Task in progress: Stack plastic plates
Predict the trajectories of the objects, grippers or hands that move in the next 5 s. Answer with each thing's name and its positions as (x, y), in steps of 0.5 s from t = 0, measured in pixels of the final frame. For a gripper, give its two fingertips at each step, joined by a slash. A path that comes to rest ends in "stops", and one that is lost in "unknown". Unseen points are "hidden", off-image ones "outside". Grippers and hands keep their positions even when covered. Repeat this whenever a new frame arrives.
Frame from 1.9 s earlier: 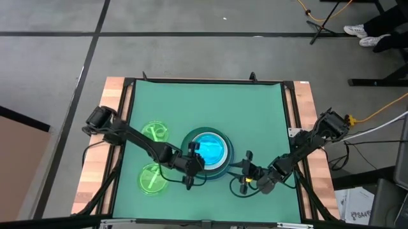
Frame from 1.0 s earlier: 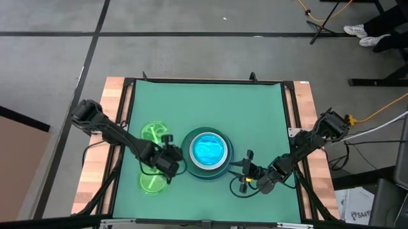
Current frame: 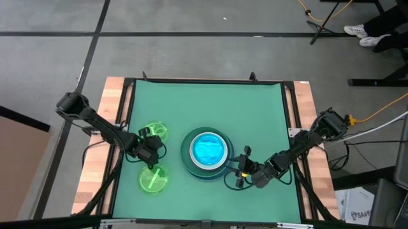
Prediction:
translucent green plastic plate: (155, 134) (156, 132) (156, 132) (163, 135) (178, 140) (193, 145) (206, 149) stops
robot's left gripper: (158, 144)/(159, 148) (158, 145)/(158, 146) (159, 145)/(159, 145) (165, 146)/(165, 146) (176, 147)/(176, 147) (190, 154)/(190, 154) (203, 163)/(203, 163) (208, 164)/(208, 164) (207, 163)/(206, 163) (206, 163)/(206, 163) (205, 164)/(204, 169)

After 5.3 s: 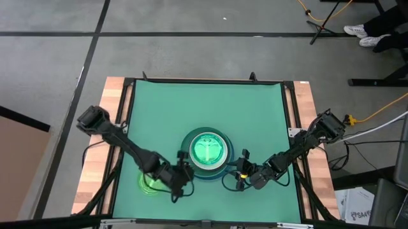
translucent green plastic plate: (153, 179) (153, 179) (153, 179) (153, 178) (154, 175) (163, 164) (171, 153) (188, 147) (207, 149) stops
robot's left gripper: (195, 171)/(195, 176) (174, 191)/(174, 196) (160, 194)/(160, 199) (159, 192)/(159, 196) (159, 189)/(159, 192) (160, 184)/(160, 184) (163, 168)/(163, 168) (184, 161)/(184, 161) (202, 160)/(202, 160) stops

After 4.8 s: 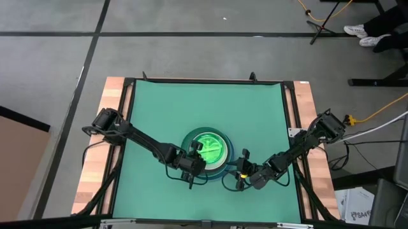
robot's left gripper: (203, 160)/(203, 162) (199, 159)/(198, 162) (191, 153)/(190, 157) (183, 137)/(183, 140) (174, 128)/(174, 128) (167, 126)/(167, 126) (163, 125)/(163, 125) stops
robot's right gripper: (225, 170)/(226, 164) (225, 168)/(226, 162) (223, 164)/(224, 158) (217, 143)/(217, 141) (236, 128)/(236, 128) (247, 124)/(247, 124) (252, 124)/(252, 124) (256, 127)/(256, 127) stops

